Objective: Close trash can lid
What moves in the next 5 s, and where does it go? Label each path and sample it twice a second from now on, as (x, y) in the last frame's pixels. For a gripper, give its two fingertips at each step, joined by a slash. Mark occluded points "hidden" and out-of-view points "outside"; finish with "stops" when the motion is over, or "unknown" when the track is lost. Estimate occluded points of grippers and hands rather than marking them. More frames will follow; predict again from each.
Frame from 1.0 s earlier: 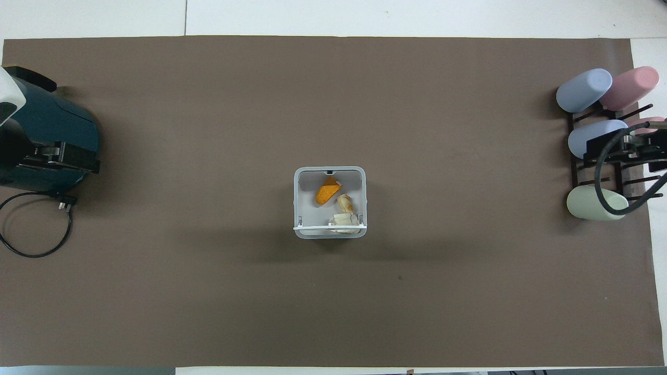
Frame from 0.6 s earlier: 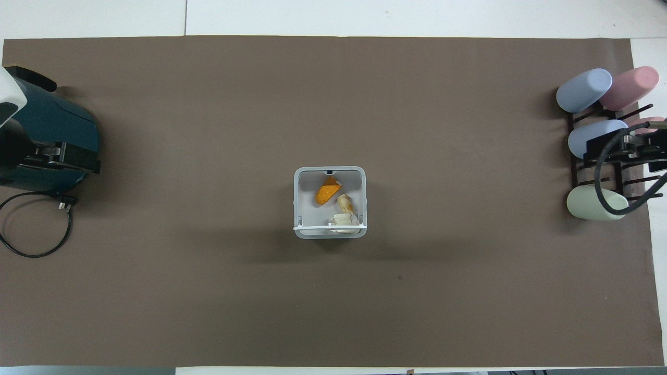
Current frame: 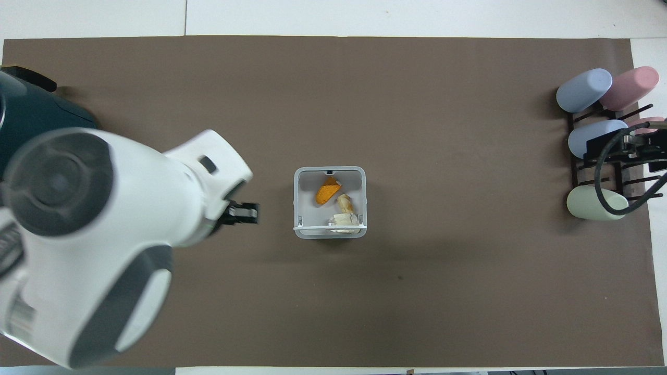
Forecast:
white trash can lid: (330, 228) (330, 227) (330, 217) (330, 205) stops
robot's left gripper: (241, 210)/(208, 208) (325, 262)/(325, 262) (319, 209)/(319, 209) (320, 181)/(320, 181) (317, 173)/(316, 173) (317, 173)/(317, 173) (321, 170)/(321, 170) (324, 170)/(324, 170) (324, 171)/(324, 171) (252, 143)/(231, 147) (130, 147)/(78, 147)

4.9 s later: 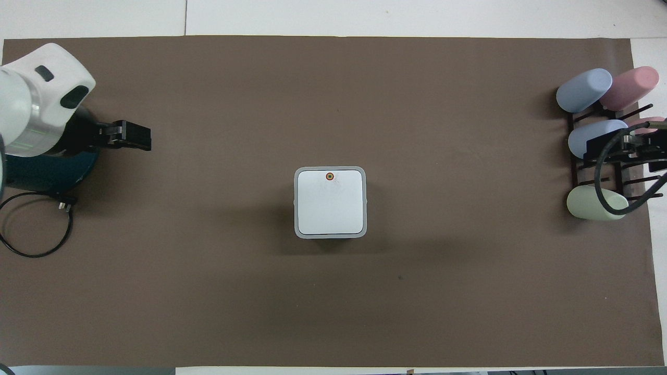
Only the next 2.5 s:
robot's left gripper: (141, 143)/(90, 144) (91, 169)/(35, 167) (98, 165)/(42, 161) (103, 167)/(48, 163) (98, 167)/(41, 163) (96, 167)/(39, 163)

